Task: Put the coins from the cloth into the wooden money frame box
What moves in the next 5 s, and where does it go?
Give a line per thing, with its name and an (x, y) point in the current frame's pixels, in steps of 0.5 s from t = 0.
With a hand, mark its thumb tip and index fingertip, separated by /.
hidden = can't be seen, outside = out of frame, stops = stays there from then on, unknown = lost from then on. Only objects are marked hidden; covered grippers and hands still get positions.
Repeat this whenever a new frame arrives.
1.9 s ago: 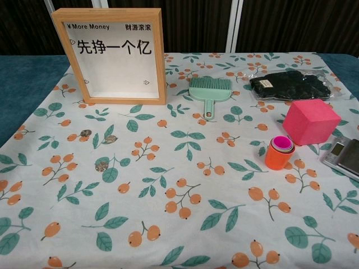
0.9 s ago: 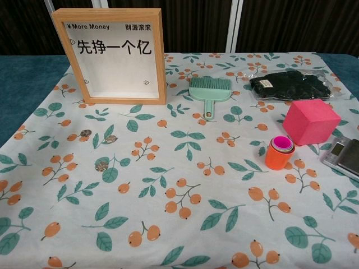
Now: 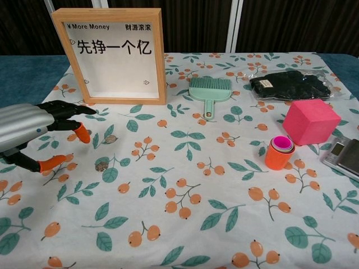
silver coin: (102, 166) (102, 166) (102, 166) (100, 168) (100, 168) (98, 168) (90, 153) (82, 110) hidden hidden hidden
five-fingered robot hand: (65, 158)/(87, 141) (79, 168)/(99, 155) (85, 173)/(104, 160) (89, 175)/(105, 166) (91, 174)/(105, 167) (92, 173)/(103, 167) (88, 156)/(93, 154) (81, 113)/(86, 111) outside outside outside

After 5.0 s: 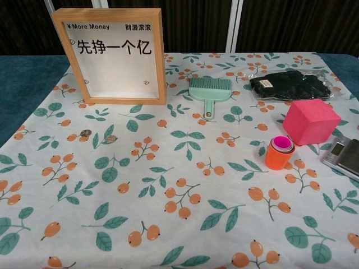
silver coin: hidden hidden (110, 1) (113, 3) (113, 4) (113, 4) (114, 4) (114, 7) (127, 83) (127, 91) (127, 95)
five-fingered robot hand: outside (96, 0)/(101, 0) (105, 1)/(109, 0) (111, 5)/(113, 1) (113, 7)/(113, 2) (114, 7)/(112, 2) (114, 7)/(113, 2) (114, 9)/(113, 4) (113, 10)/(114, 4) outside (38, 98)/(48, 80)

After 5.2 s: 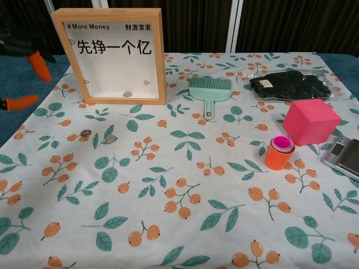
silver coin: (111, 139) (111, 139) (111, 139) (111, 139) (111, 139) (109, 139) (106, 139) (102, 141) (104, 132) (115, 90) hidden
five-fingered robot hand: (38, 98)/(48, 80) (75, 125)/(87, 109) (89, 138)/(104, 122) (97, 145)/(112, 130) (102, 147)/(116, 134) (105, 146)/(114, 138) (104, 145)/(110, 140) (100, 142)/(103, 140) (102, 132)/(106, 132) (113, 89)/(118, 91) outside

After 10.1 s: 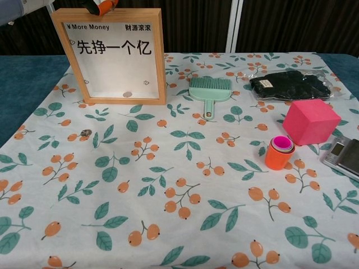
silver coin: (113, 5) (113, 5) (113, 5) (112, 5) (111, 6) (109, 6) (110, 7) (111, 7) (111, 9) (115, 77) (116, 94)

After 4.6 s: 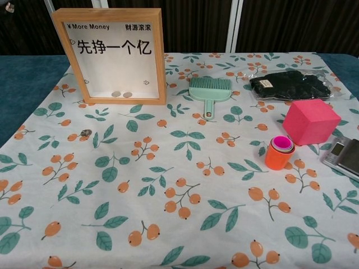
five-fingered robot hand: outside (13, 39)/(22, 6) (27, 94)/(38, 66) (46, 132)/(57, 112) (63, 135)/(74, 119) (79, 137)/(89, 125) (83, 137)/(92, 127) (81, 138)/(89, 129) (81, 138)/(86, 131) (78, 136)/(84, 131) (75, 135)/(81, 130)

